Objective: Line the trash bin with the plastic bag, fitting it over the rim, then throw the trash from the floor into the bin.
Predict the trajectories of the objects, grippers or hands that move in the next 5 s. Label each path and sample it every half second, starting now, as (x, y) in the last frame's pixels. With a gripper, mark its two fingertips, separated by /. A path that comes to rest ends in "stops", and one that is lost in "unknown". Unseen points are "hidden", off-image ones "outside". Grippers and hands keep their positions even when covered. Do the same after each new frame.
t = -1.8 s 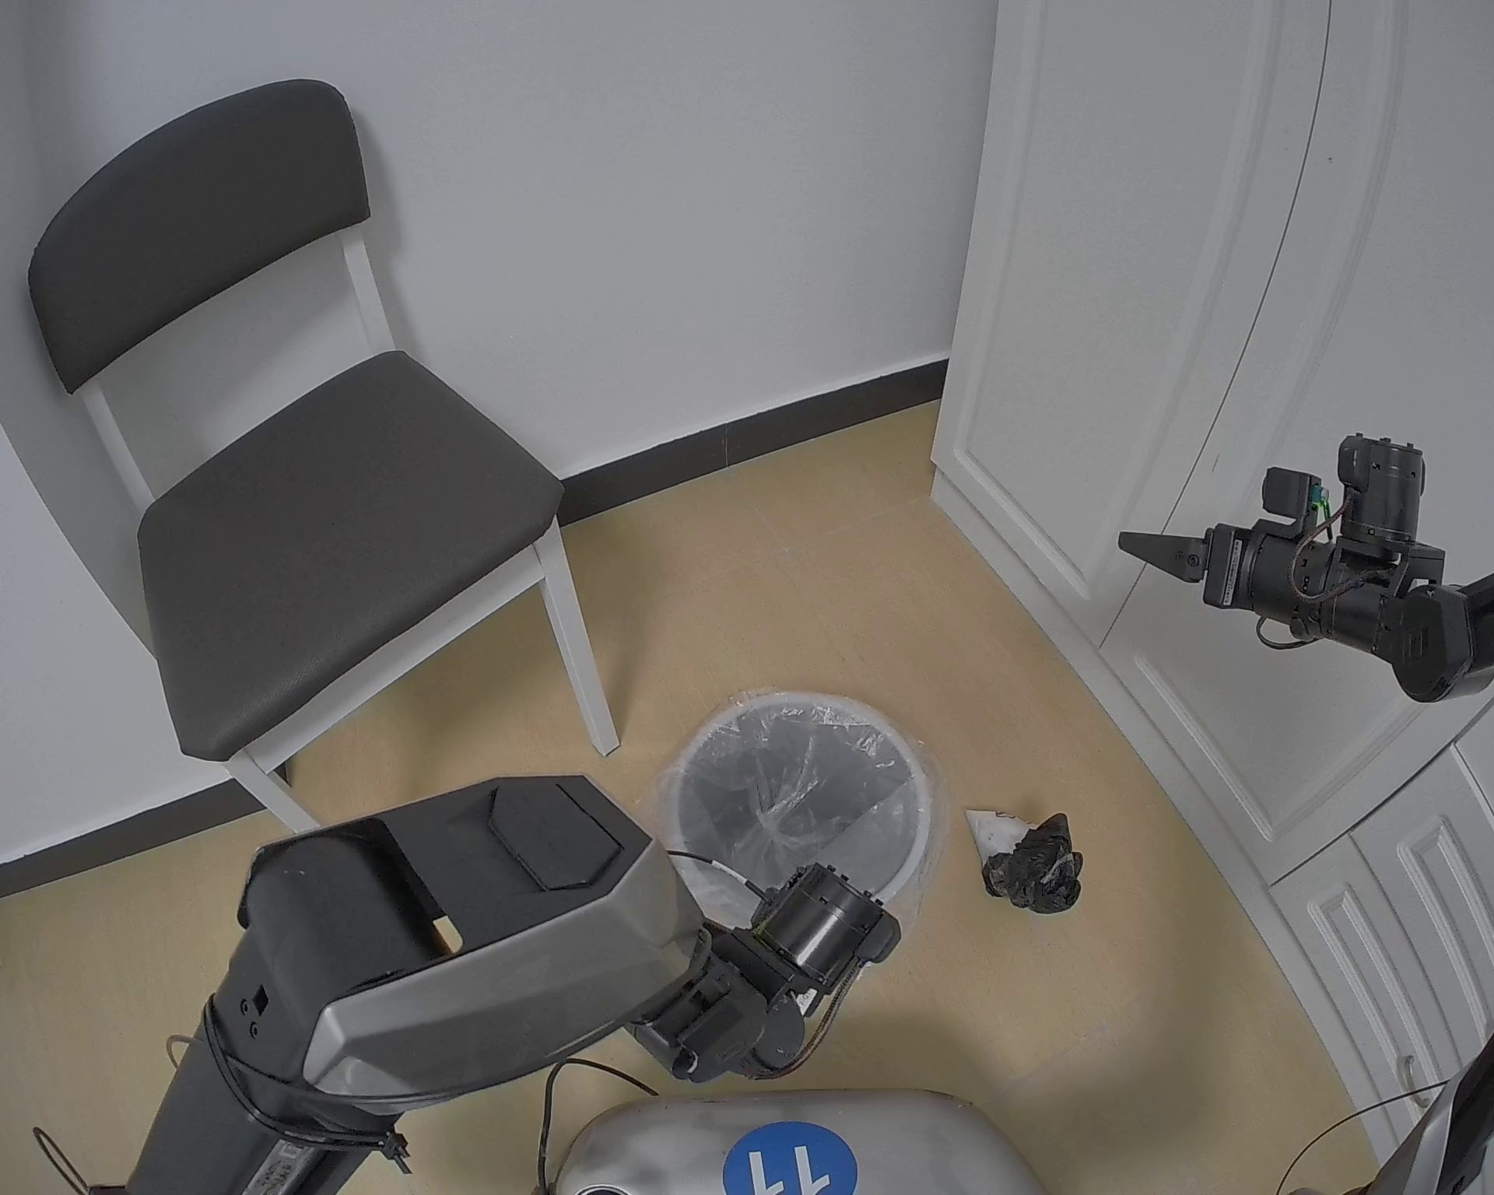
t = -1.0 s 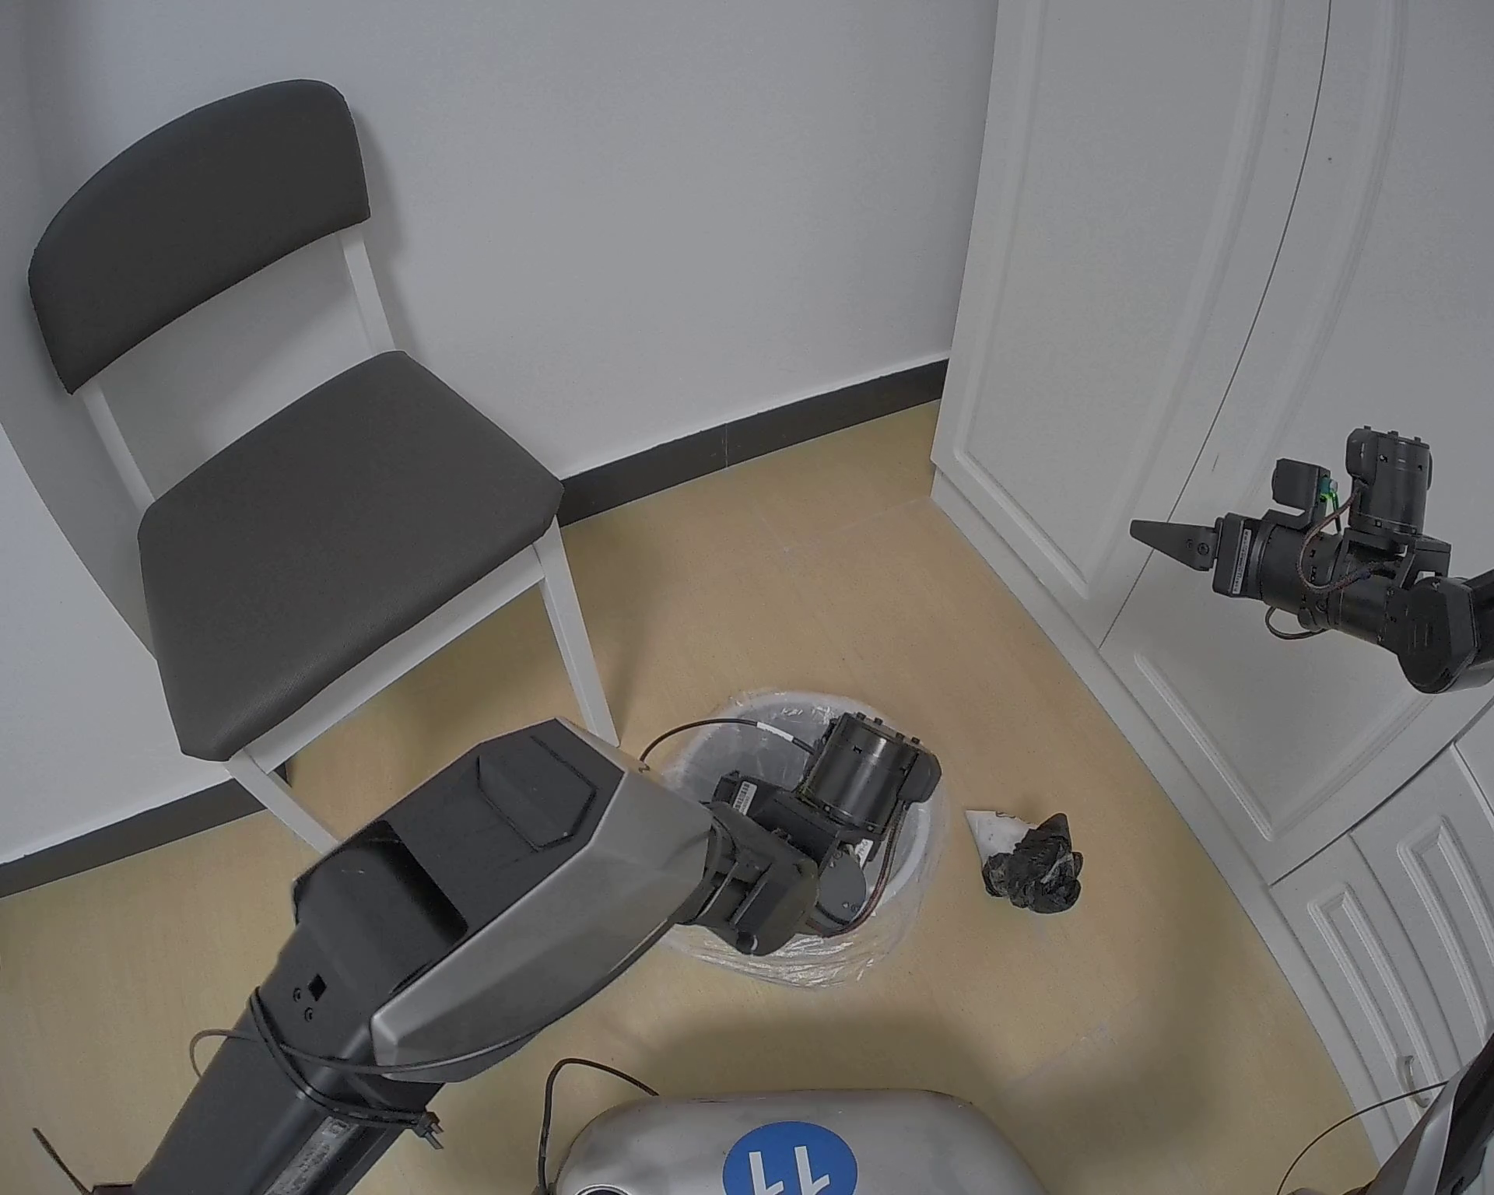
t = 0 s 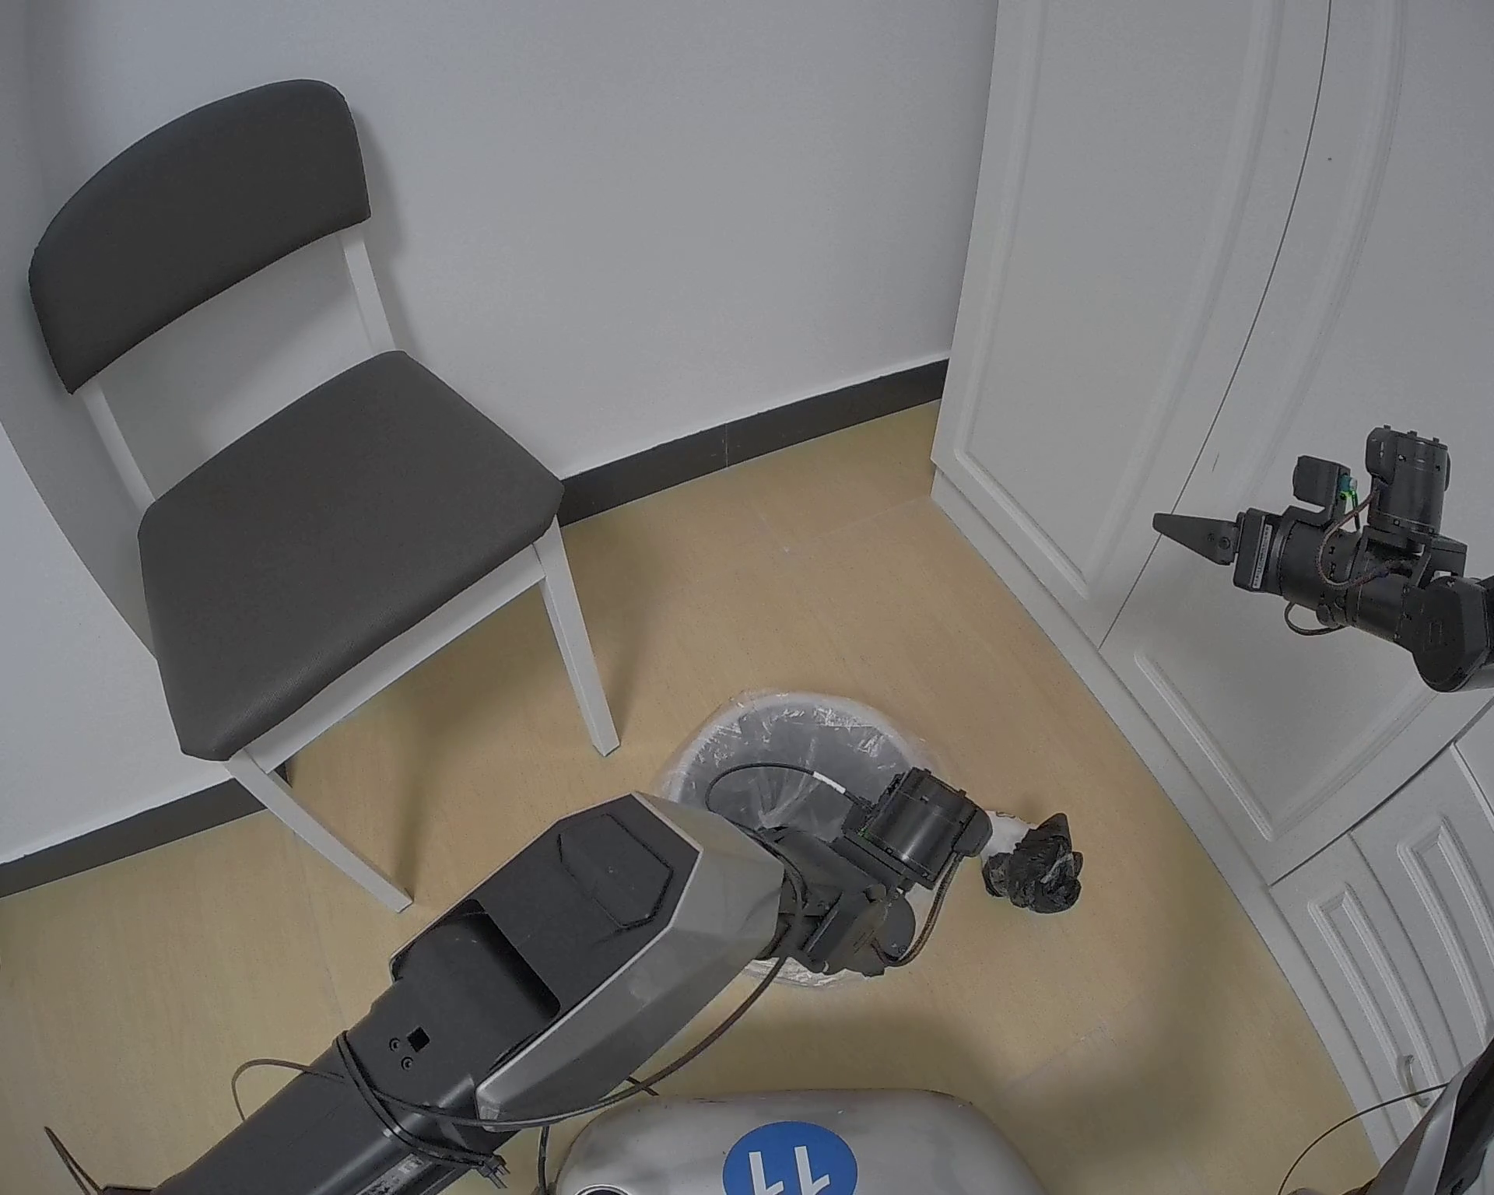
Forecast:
robot's left gripper: (766, 837)/(862, 879) (770, 863)/(870, 904) (711, 830)/(816, 864) (678, 785)/(777, 818) (633, 804)/(731, 834) (631, 813)/(735, 840) (705, 761)/(804, 795) (757, 803)/(850, 847) (795, 830)/(892, 871) (762, 849)/(865, 887) (727, 816)/(833, 849)
robot's right gripper: (1159, 523)/(1223, 533) (1164, 518)/(1227, 528) (1165, 517)/(1228, 526) (1165, 515)/(1228, 525) (1167, 515)/(1230, 525) (1168, 514)/(1231, 525) (1174, 511)/(1236, 522) (1187, 503)/(1249, 515) stops

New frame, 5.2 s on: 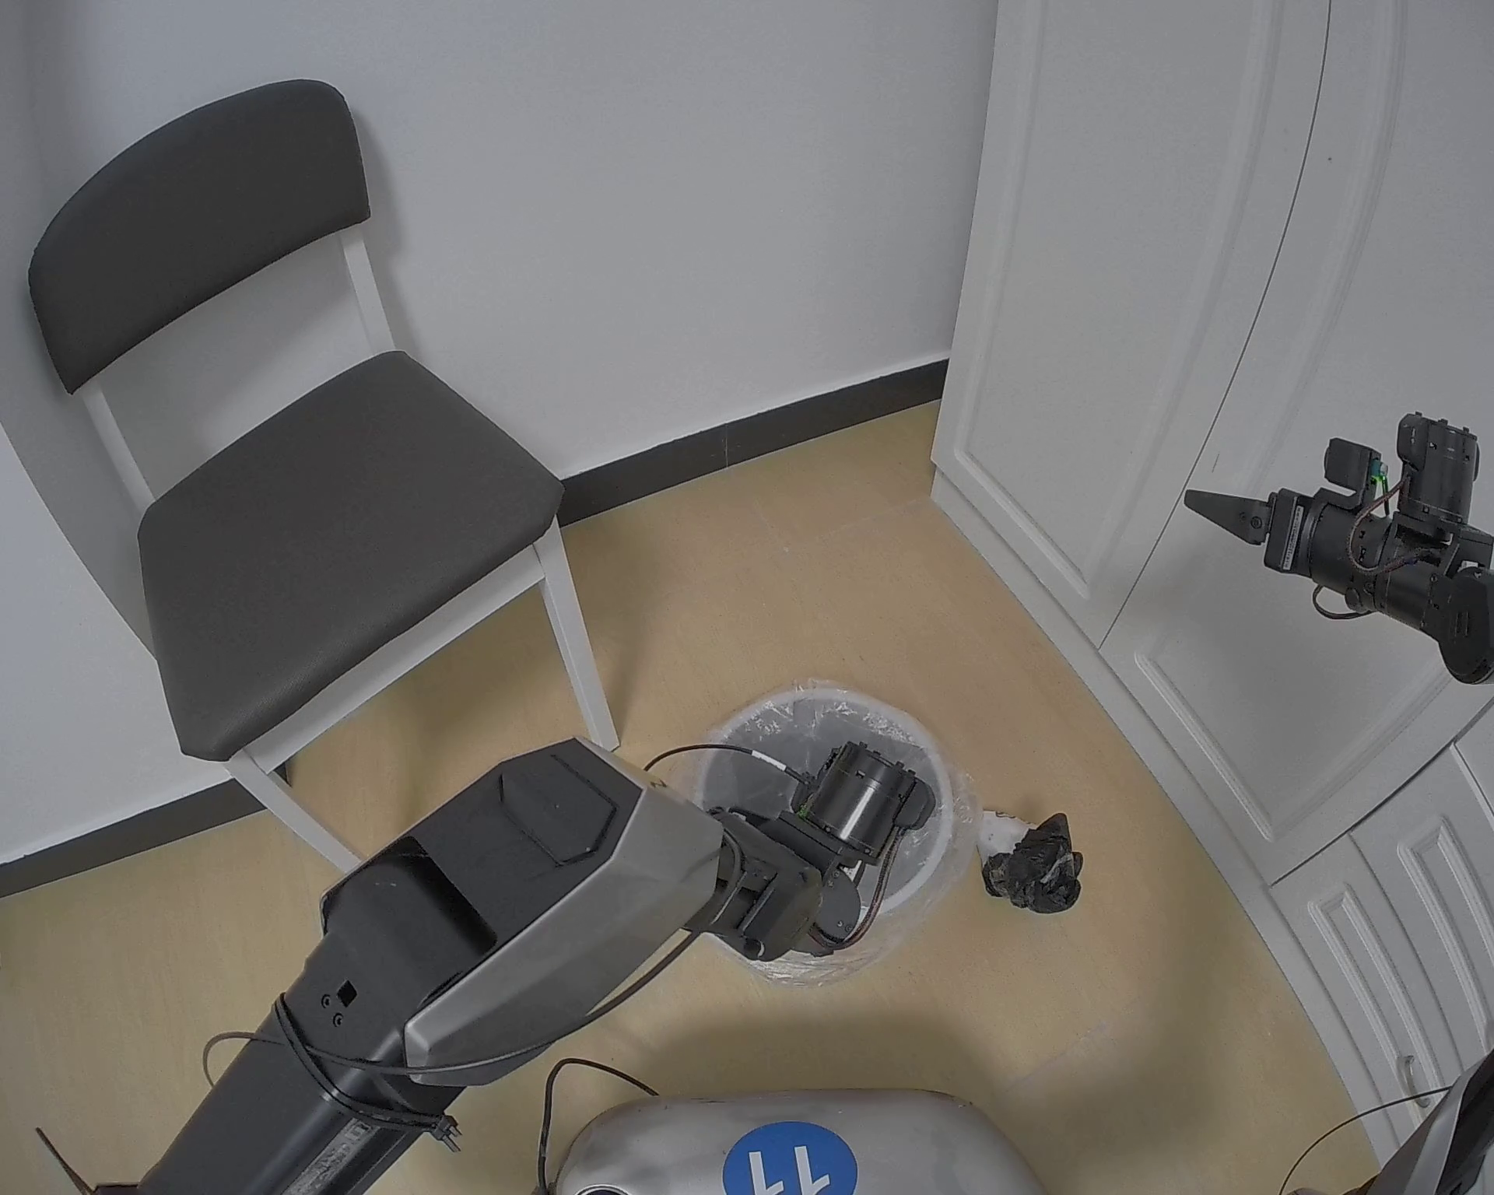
robot's left gripper: (721, 815)/(823, 851) (723, 854)/(823, 895) (743, 885)/(849, 928) (759, 813)/(866, 852) (753, 801)/(846, 847) (758, 813)/(851, 858) (784, 830)/(878, 872) (770, 814)/(871, 849) (803, 847)/(908, 885) (810, 870)/(918, 908) (711, 802)/(819, 829)

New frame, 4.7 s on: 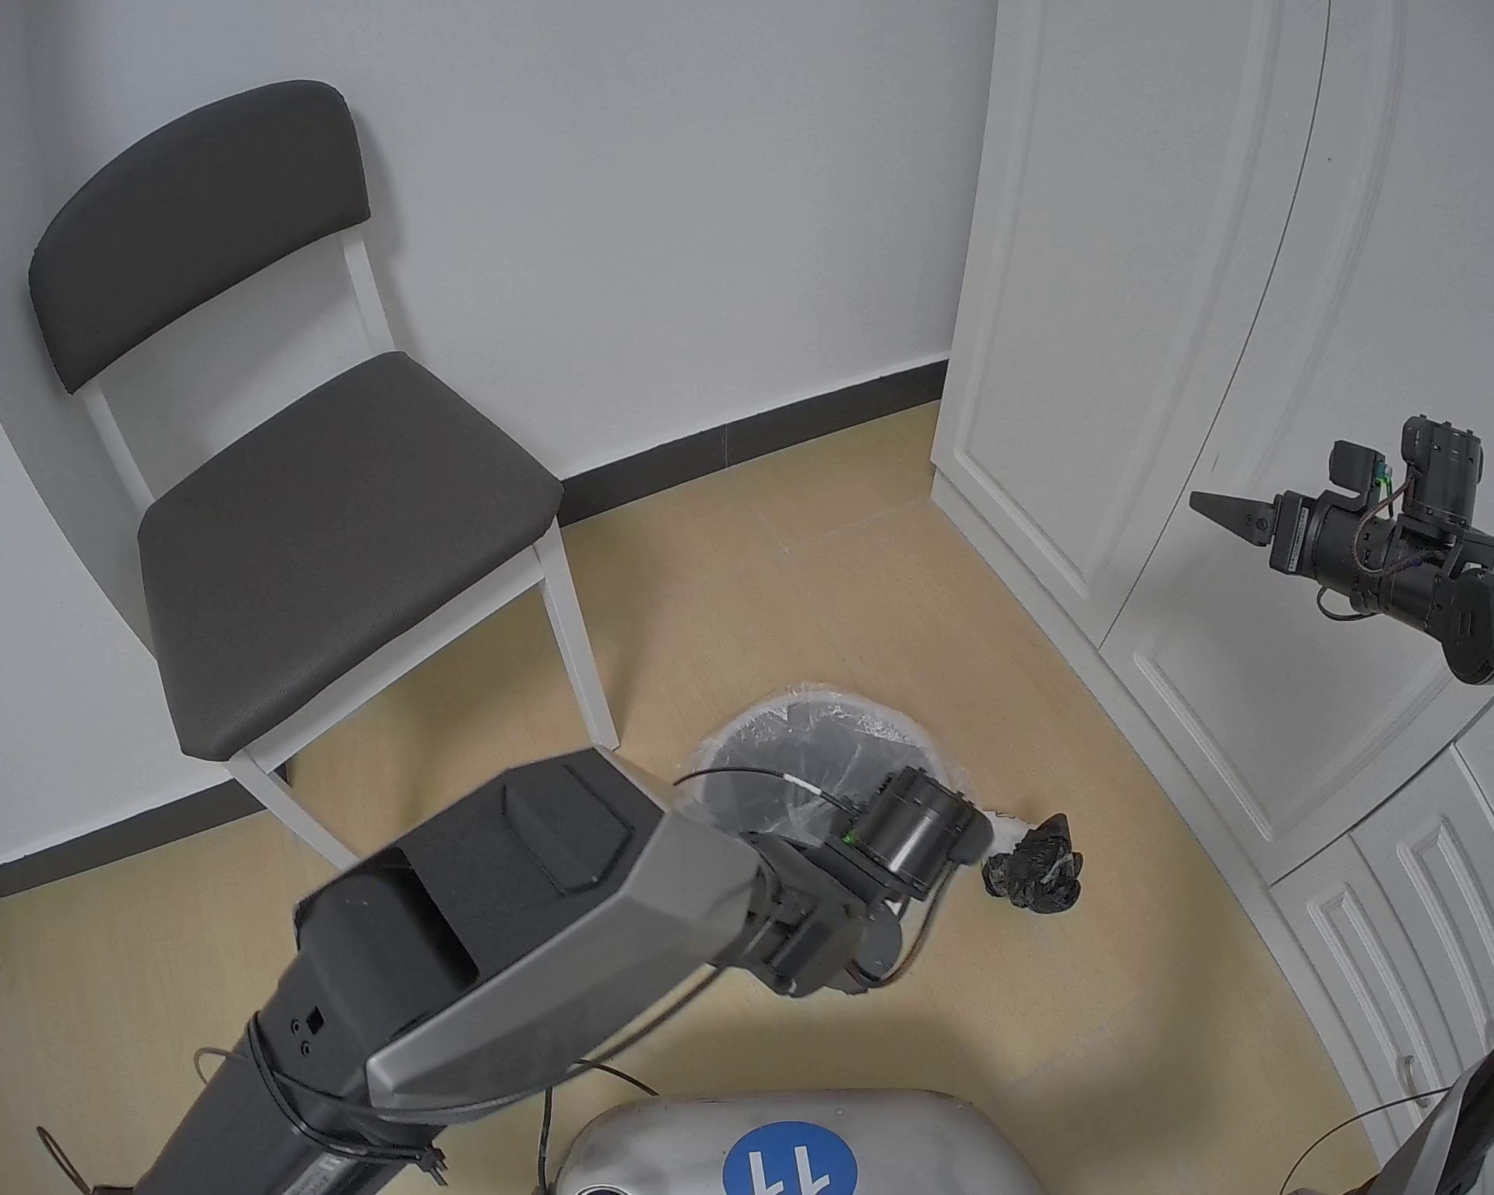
robot's left gripper: (758, 844)/(868, 878) (687, 792)/(789, 822) (661, 836)/(761, 867) (670, 820)/(778, 843) (641, 793)/(767, 812) (521, 776)/(666, 784) (433, 782)/(573, 781) (421, 774)/(559, 770) (406, 779)/(541, 774) (404, 790)/(539, 787) (398, 797)/(533, 793)
robot's right gripper: (1197, 502)/(1257, 514) (1194, 504)/(1254, 516) (1197, 504)/(1257, 516) (1183, 518)/(1244, 529) (1107, 621)/(1181, 630) (1033, 762)/(1118, 767) (1034, 802)/(1113, 814) (991, 794)/(1068, 811) (989, 823)/(1067, 836) (995, 839)/(1073, 849) (1001, 849)/(1078, 858)

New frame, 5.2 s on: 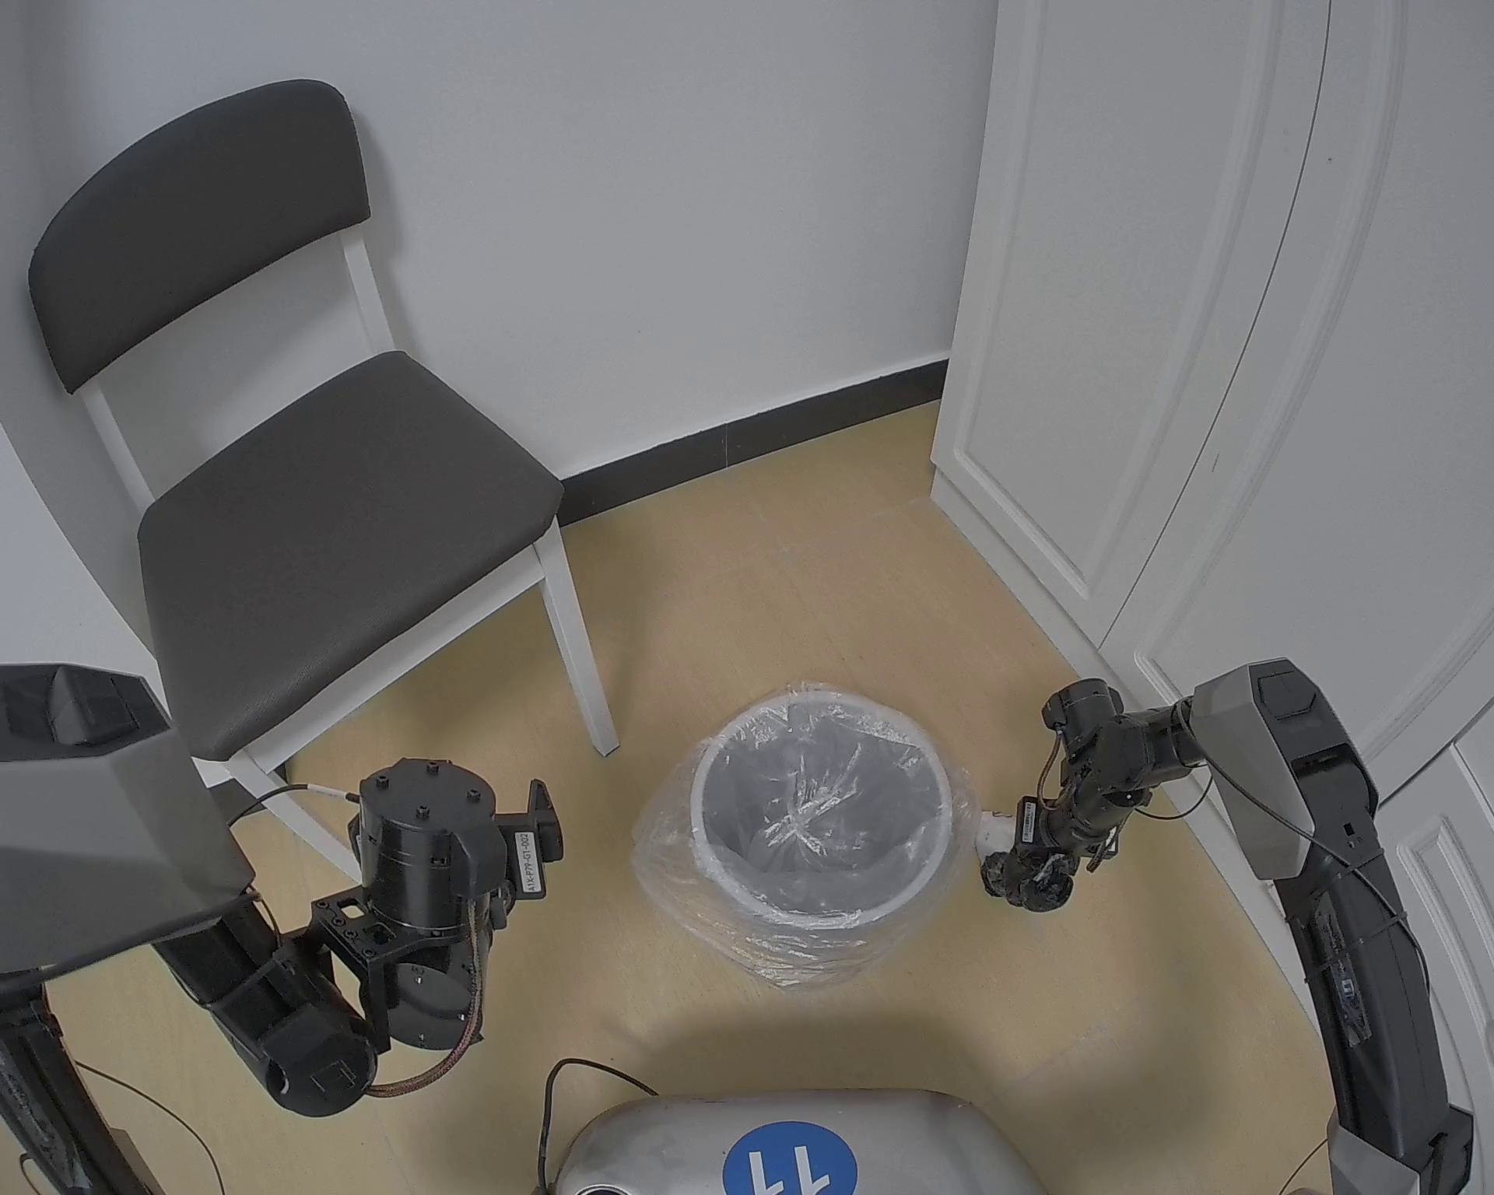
crumpled black and white trash: (1025, 859) (1035, 856) (1057, 819) (1070, 744) (1009, 691) (908, 663) (861, 679) (845, 729) (840, 792) (846, 834) (859, 864)
robot's left gripper: (398, 793)/(533, 789) (389, 793)/(524, 781) (355, 766)/(492, 754) (340, 722)/(482, 712) (296, 671)/(447, 661) (263, 650)/(415, 638) (250, 636)/(403, 623) (248, 641)/(399, 629) (255, 646)/(407, 637) stops
robot's right gripper: (1024, 852)/(1055, 856) (1051, 852)/(1056, 852) (1073, 822)/(1078, 823) (1100, 736)/(1106, 737) (1071, 666)/(1077, 666) (952, 658)/(959, 659) (887, 653)/(894, 657) (862, 744)/(869, 747) (854, 793)/(860, 795) (860, 814)/(867, 816) (878, 853)/(885, 854)

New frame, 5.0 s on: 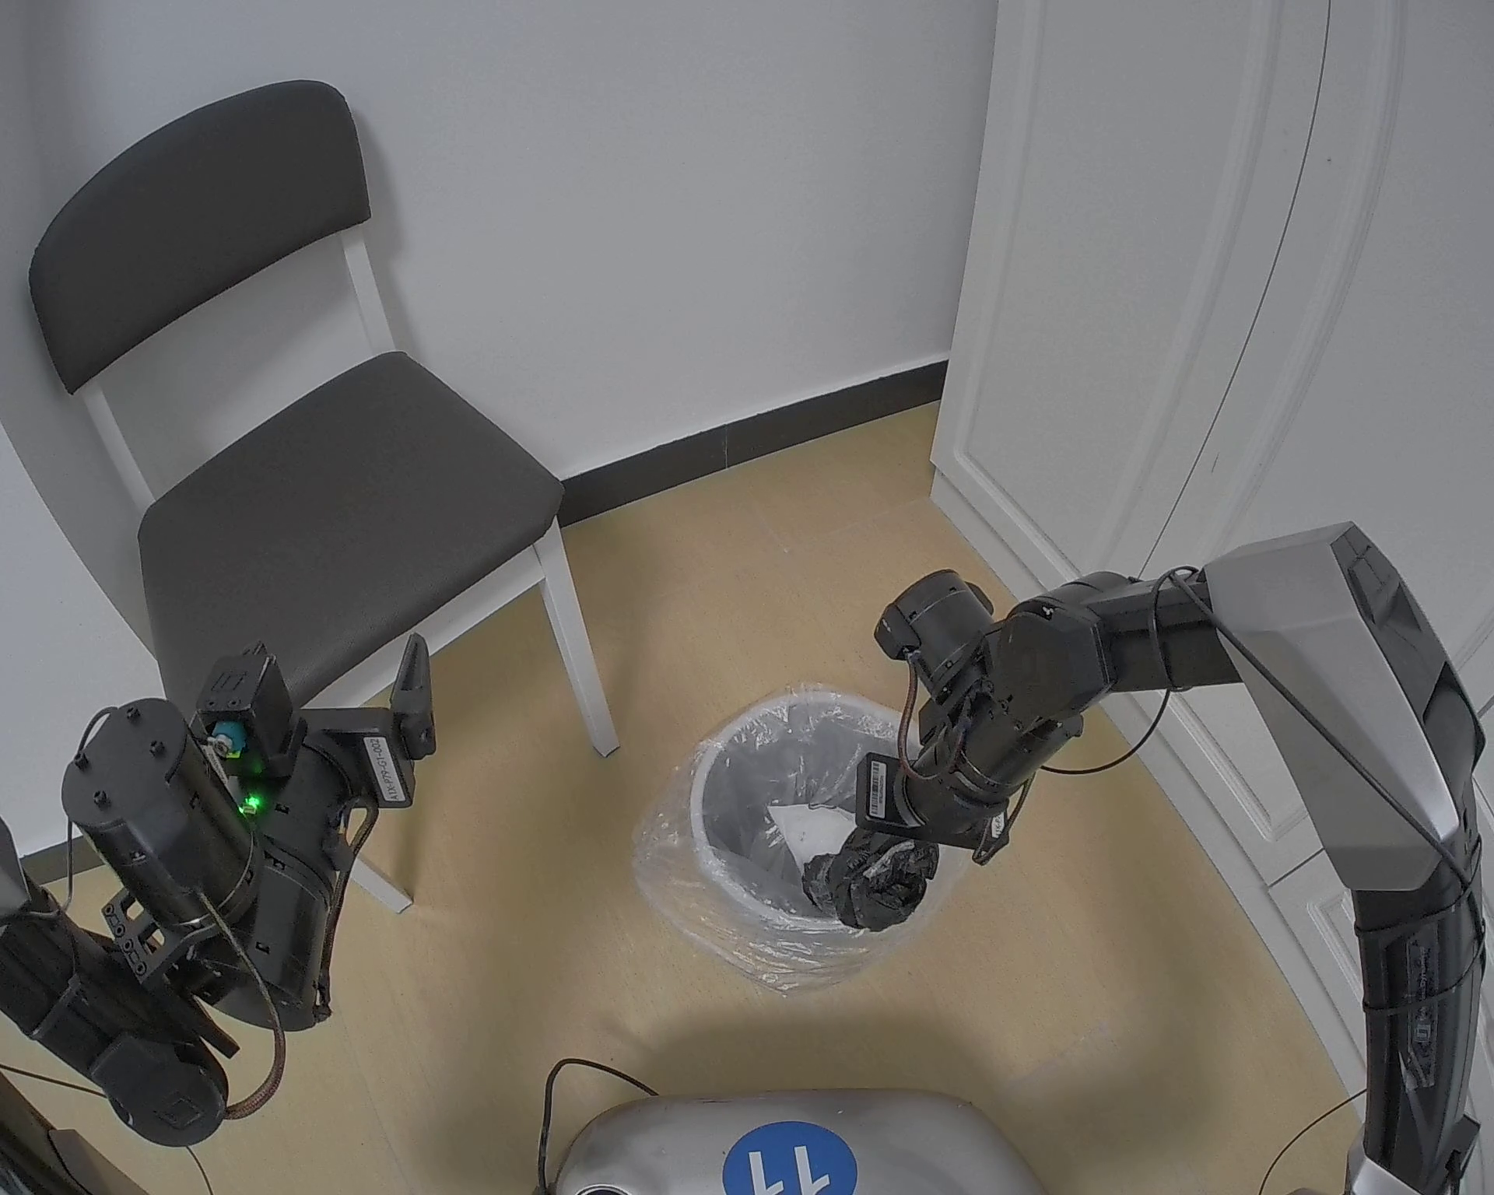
crumpled black and white trash: (859, 864) (847, 845) (836, 857) (834, 847) (839, 809) (820, 808) (816, 815) (826, 822) (836, 825) (844, 831) (842, 843)
robot's left gripper: (262, 654)/(413, 646) (268, 660)/(420, 653) (278, 668)/(429, 665) stops
robot's right gripper: (878, 853)/(885, 854) (853, 827)/(859, 829) (843, 853)/(849, 855) (837, 837)/(842, 840) (846, 770)/(851, 773) (816, 782)/(821, 786) (813, 790)/(817, 793) (816, 806)/(821, 810) (818, 800)/(840, 815) (790, 749)/(871, 809) (791, 696)/(879, 758)

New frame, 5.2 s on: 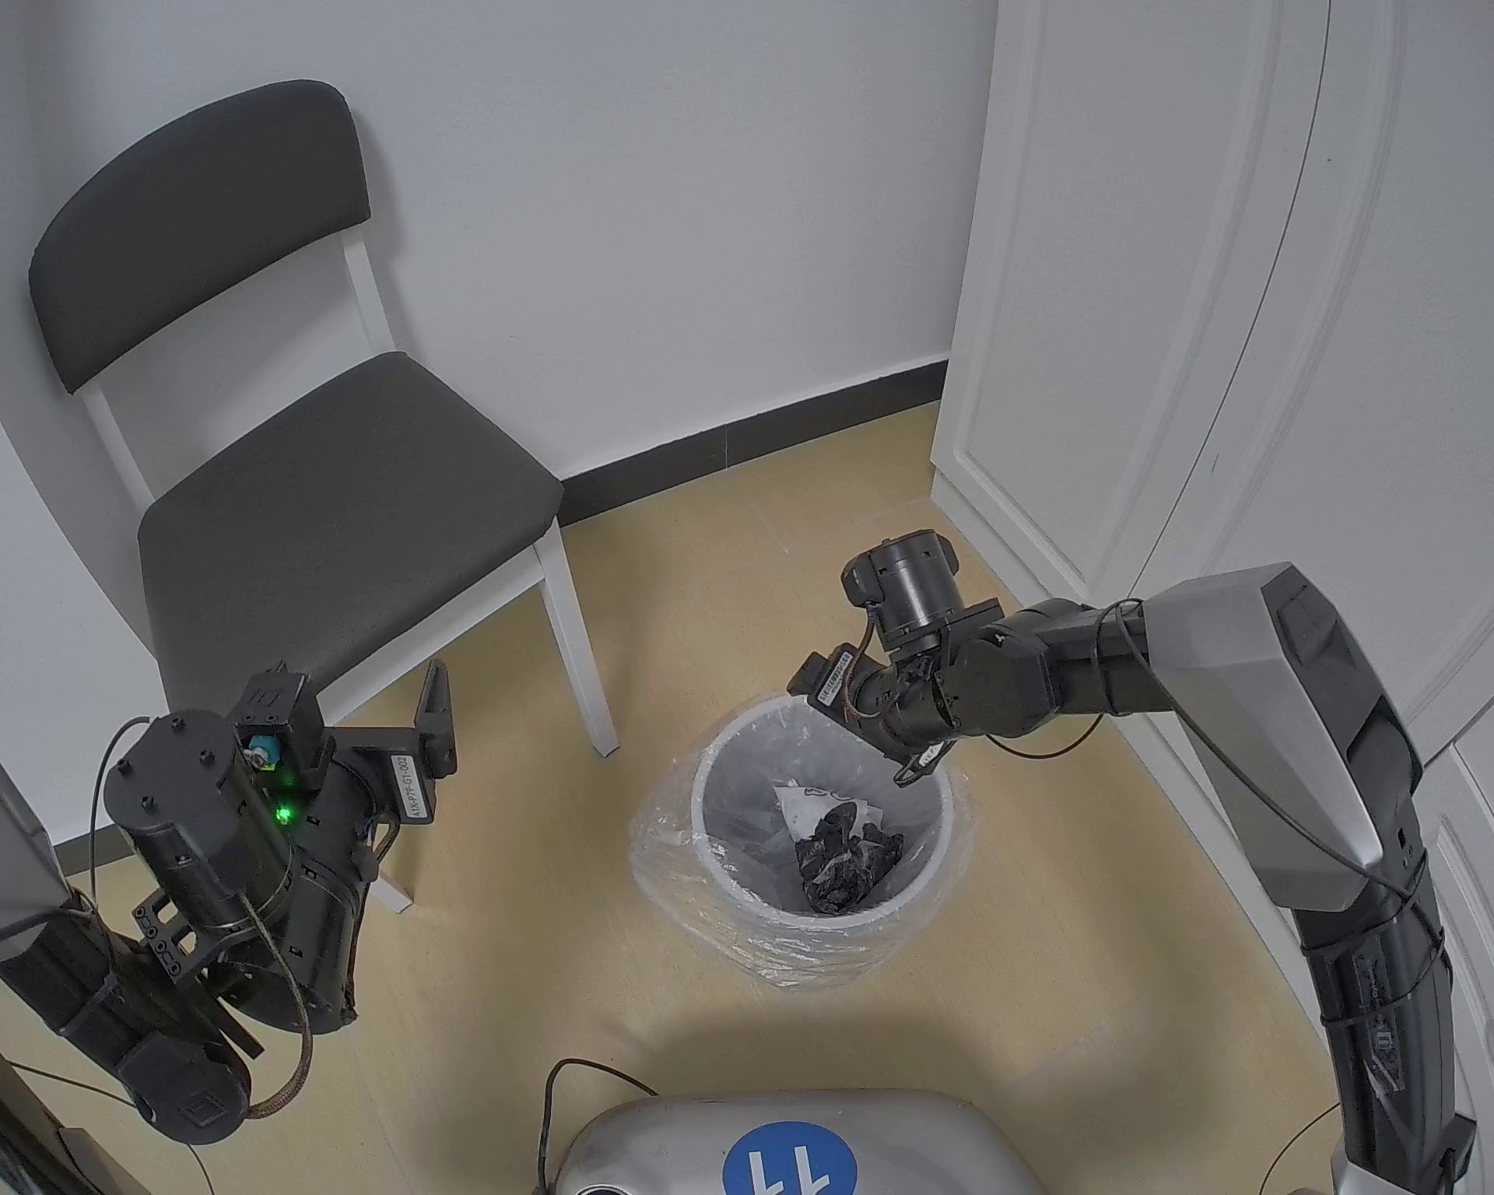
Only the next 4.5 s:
robot's left gripper: (283, 673)/(434, 671) (281, 672)/(431, 670) (267, 685)/(416, 685) (239, 675)/(388, 673) (131, 593)/(270, 581) outside/(118, 535) outside outside outside outside
robot's right gripper: (796, 691)/(887, 750) (830, 765)/(939, 784) (878, 738)/(986, 713) (1019, 677)/(1118, 633) (1208, 536)/(1297, 524) (1440, 470)/(1490, 489) outside outside outside outside

